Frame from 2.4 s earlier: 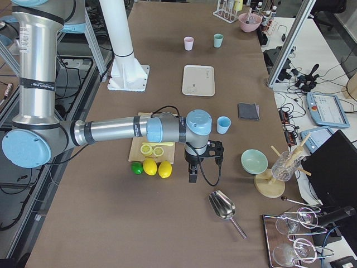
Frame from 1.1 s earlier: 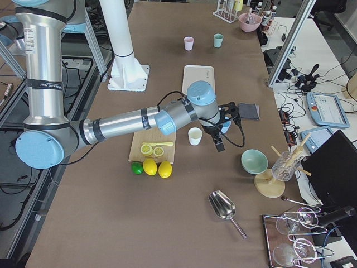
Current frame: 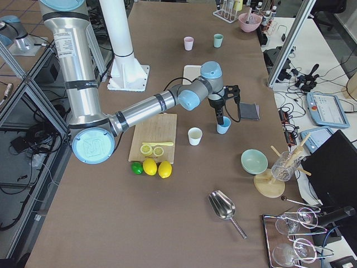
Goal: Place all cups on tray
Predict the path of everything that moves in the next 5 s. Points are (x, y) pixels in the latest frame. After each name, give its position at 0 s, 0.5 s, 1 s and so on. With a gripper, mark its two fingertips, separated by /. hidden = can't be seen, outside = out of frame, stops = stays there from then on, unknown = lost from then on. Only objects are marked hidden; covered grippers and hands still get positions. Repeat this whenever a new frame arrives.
green cup: (218, 40) (218, 40) (218, 40) (217, 42) (215, 48) (212, 53) (211, 58) (209, 61) (207, 64) stops
robot's left gripper: (218, 6)/(218, 10) (219, 23)/(219, 27) (218, 31)/(218, 35) (216, 37)/(215, 38) (218, 38)/(218, 38) (215, 44)/(215, 44) (206, 58)/(206, 59) (205, 61)/(206, 61) (213, 43)/(214, 47) (216, 29)/(216, 33) (216, 28)/(216, 32)
robot's right gripper: (220, 110)/(222, 124) (218, 106)/(218, 119) (217, 106)/(218, 119) (217, 106)/(218, 119) (216, 108)/(218, 121) (219, 116)/(222, 129) (221, 120)/(225, 134) (221, 118)/(224, 132) (214, 124)/(217, 138) (203, 136)/(205, 150) (199, 135)/(200, 148)

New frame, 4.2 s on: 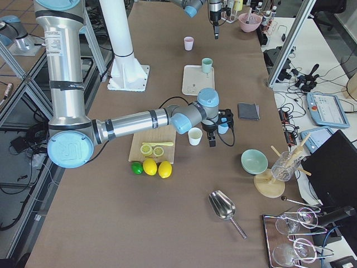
cream white cup: (195, 136) (195, 136) (195, 136) (195, 134) (197, 120) (196, 107) (193, 96) (190, 85) stops
robot's left gripper: (215, 35)/(216, 39) (216, 28)/(216, 33) (216, 28)/(216, 32) (216, 28)/(216, 32) (215, 28)/(216, 32) (214, 23)/(213, 28) (212, 19)/(211, 23) (211, 18)/(210, 22) (205, 16)/(204, 21) (195, 23)/(194, 28) (191, 32)/(191, 37)
robot's right gripper: (209, 130)/(212, 145) (202, 136)/(203, 150) (197, 135)/(199, 147) (195, 138)/(196, 143) (197, 129)/(197, 129) (199, 97)/(199, 98) (192, 82)/(191, 83) (190, 83)/(189, 84) (199, 78)/(197, 86) (217, 82)/(217, 93) (228, 91)/(230, 104)

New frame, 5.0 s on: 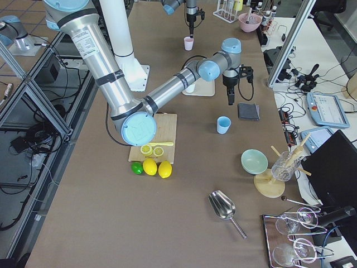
pink cup: (189, 44) (189, 46) (190, 49) (191, 52) (191, 61) (191, 66) (191, 66) (191, 66) hidden hidden hidden
blue cup: (224, 125) (224, 125) (224, 125) (224, 125) (224, 125) (224, 125) (222, 117) (220, 102) (213, 89) (208, 82) (209, 84)
robot's left gripper: (191, 33)/(191, 38) (187, 39)/(187, 42) (187, 39)/(187, 39) (190, 49)/(190, 49) (190, 60)/(190, 60) (194, 53)/(195, 57) (205, 30)/(206, 35) (208, 22)/(208, 28) (210, 15)/(208, 21) (211, 12)/(209, 18) outside/(213, 4)
robot's right gripper: (229, 92)/(230, 104) (228, 101)/(231, 113) (231, 112)/(234, 124) (232, 117)/(235, 129) (228, 118)/(231, 130) (224, 123)/(227, 134) (221, 126)/(222, 129) (220, 109)/(220, 109) (211, 90)/(211, 90) (207, 85)/(206, 86) (210, 80)/(209, 88)

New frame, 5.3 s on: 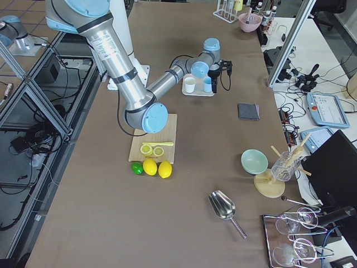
robot's right gripper: (215, 81)/(215, 92) (224, 92)/(227, 104) (224, 126)/(230, 141) (208, 164)/(212, 183) (200, 172)/(202, 192) (199, 173)/(201, 193) stops

